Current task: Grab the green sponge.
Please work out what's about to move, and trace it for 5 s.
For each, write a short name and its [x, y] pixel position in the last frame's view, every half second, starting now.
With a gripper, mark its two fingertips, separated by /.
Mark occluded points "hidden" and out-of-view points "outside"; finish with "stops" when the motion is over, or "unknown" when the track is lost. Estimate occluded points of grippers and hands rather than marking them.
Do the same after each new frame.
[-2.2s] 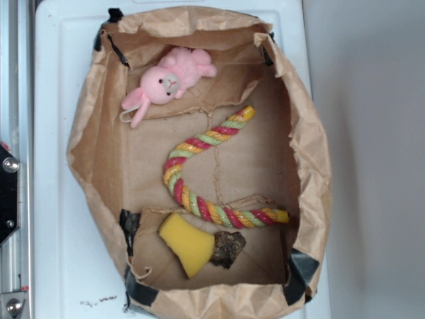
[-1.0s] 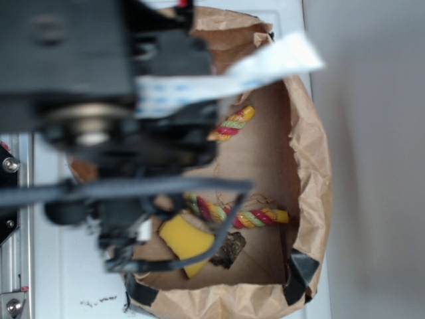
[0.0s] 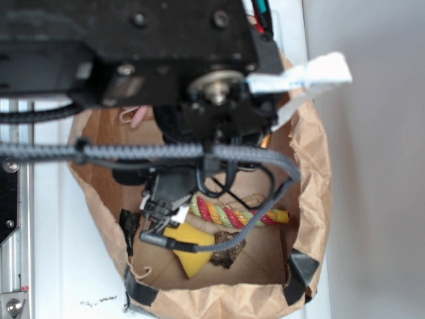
black robot gripper: [176, 206]/[239, 96] [179, 208]/[241, 105] [176, 214]/[236, 123] [161, 229]/[222, 145] [146, 246]/[209, 166] [139, 255]/[203, 179] [140, 263]/[203, 187] [143, 265]/[203, 190] [154, 265]/[199, 199] [164, 269]/[203, 210] [173, 266]/[208, 213]

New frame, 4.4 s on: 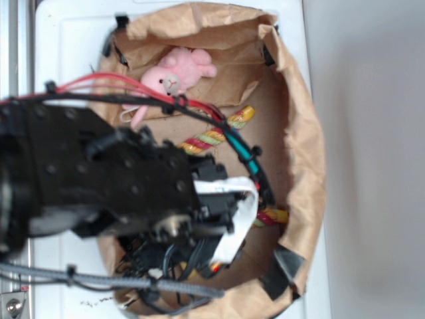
dark brown rock: [228, 249] hidden hidden hidden hidden hidden [244, 266] stops
black robot gripper: [163, 269]/[203, 209] [171, 266]/[207, 212] [179, 264]/[211, 215] [185, 260]/[211, 222] [189, 259]/[207, 229] [182, 261]/[199, 230] [150, 262]/[165, 227] [132, 254]/[141, 215] [144, 239]/[148, 200] [184, 223]/[185, 184] [204, 204]/[204, 163]

